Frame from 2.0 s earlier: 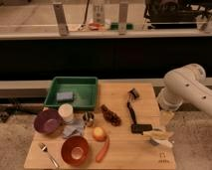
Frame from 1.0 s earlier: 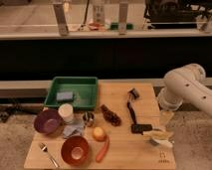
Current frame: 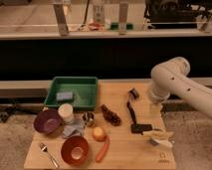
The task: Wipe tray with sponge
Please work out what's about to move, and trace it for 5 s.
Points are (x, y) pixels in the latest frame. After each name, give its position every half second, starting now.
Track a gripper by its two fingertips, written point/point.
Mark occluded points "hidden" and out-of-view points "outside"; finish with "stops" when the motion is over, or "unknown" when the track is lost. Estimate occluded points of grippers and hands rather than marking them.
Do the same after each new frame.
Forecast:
robot's right gripper: (152, 116)/(145, 93) (147, 114)/(139, 91) (142, 111)/(134, 90) (138, 110)/(131, 88) (133, 108)/(126, 87) (128, 106)/(121, 86) (124, 104)/(116, 84) (120, 103)/(113, 84) (113, 102)/(105, 83) (106, 100)/(98, 82) (101, 99)/(92, 81)

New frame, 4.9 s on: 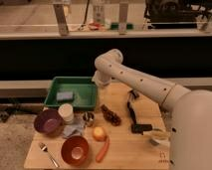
robot's right gripper: (102, 99)/(93, 81) (99, 98)/(90, 81) (97, 98)/(86, 81) (93, 97)/(82, 81) (90, 97)/(78, 81) (89, 97)/(77, 82) (89, 96)/(77, 81) (89, 96)/(77, 81) (85, 97)/(73, 83) (80, 99)/(68, 85) (77, 99)/(66, 85)

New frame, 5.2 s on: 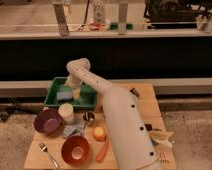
blue sponge: (65, 97) (64, 97) (62, 96) (63, 96) (64, 96) (65, 96) (65, 96) (66, 96) (77, 94) (79, 93) (73, 92)
robot's right gripper: (75, 99)/(64, 86) (71, 100)/(61, 88) (70, 100)/(62, 92) (70, 100)/(64, 94) (72, 99)/(66, 93) (72, 99)/(67, 93) (72, 99)/(67, 93) (73, 99)/(67, 93) (84, 96)/(78, 90) (88, 96)/(82, 89) (82, 95)/(76, 89)

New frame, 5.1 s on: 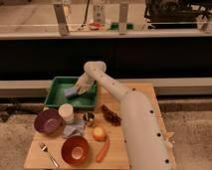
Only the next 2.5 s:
blue sponge: (71, 92) (67, 94) (63, 96) (69, 95) (75, 93) (81, 92)
robot's right gripper: (79, 95)/(74, 89) (71, 92)/(69, 90) (70, 95)/(69, 94) (78, 100)/(77, 99) (86, 98)/(85, 97) (87, 92)/(86, 91)

